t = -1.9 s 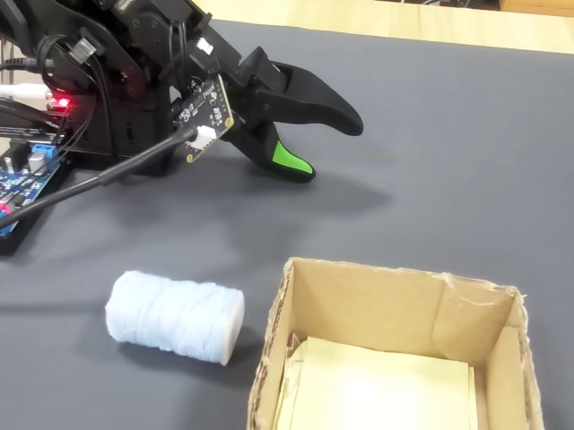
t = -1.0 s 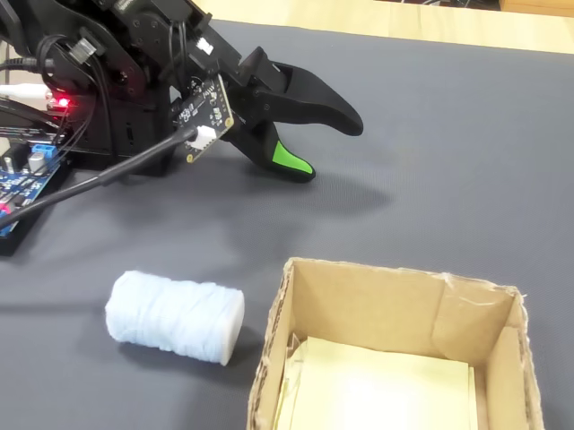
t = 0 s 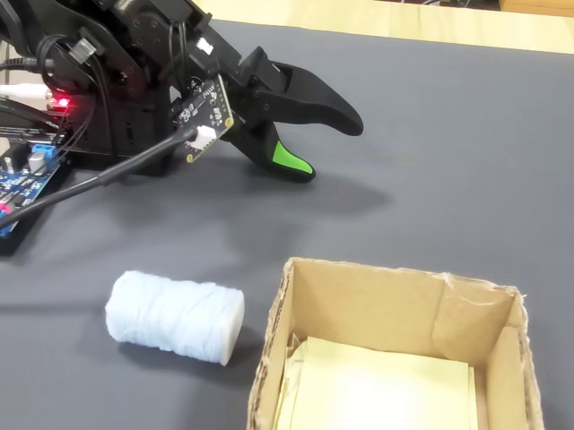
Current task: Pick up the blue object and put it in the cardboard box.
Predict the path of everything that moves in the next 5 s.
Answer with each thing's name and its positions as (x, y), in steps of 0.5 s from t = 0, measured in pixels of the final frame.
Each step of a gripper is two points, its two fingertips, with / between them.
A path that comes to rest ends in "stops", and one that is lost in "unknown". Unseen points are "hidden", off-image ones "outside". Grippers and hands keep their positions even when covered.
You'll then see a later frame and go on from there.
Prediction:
black robot gripper: (359, 131)/(312, 176) (359, 131)/(312, 176) (359, 131)/(312, 176) (359, 131)/(312, 176) (359, 131)/(312, 176) (359, 131)/(312, 176) (359, 131)/(312, 176) (359, 131)/(312, 176) (362, 136)/(319, 176) (345, 159)/(320, 189) (284, 201)/(283, 212)

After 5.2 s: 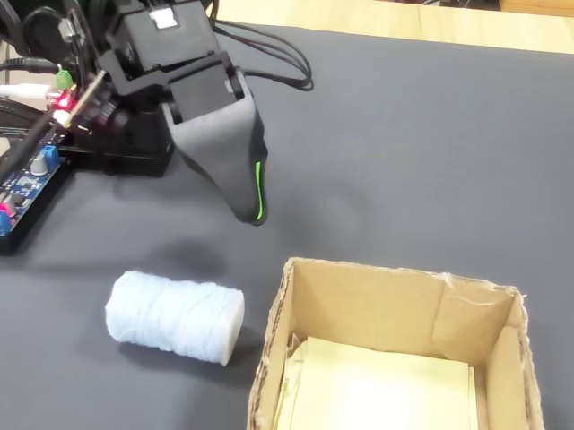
light blue spool of thread: (175, 316) (175, 316) (174, 318) (170, 324) (174, 310) (193, 268) (272, 261) (354, 286) (384, 378) stops
black robot gripper: (250, 219)/(259, 221) (221, 262)/(226, 246) (192, 328)/(201, 290) (179, 363)/(185, 316) (190, 338)/(189, 306) (215, 281)/(208, 275) (305, 265)/(283, 270) (397, 247)/(361, 266) (434, 173)/(391, 225) (444, 79)/(400, 141) (394, 108)/(348, 158)

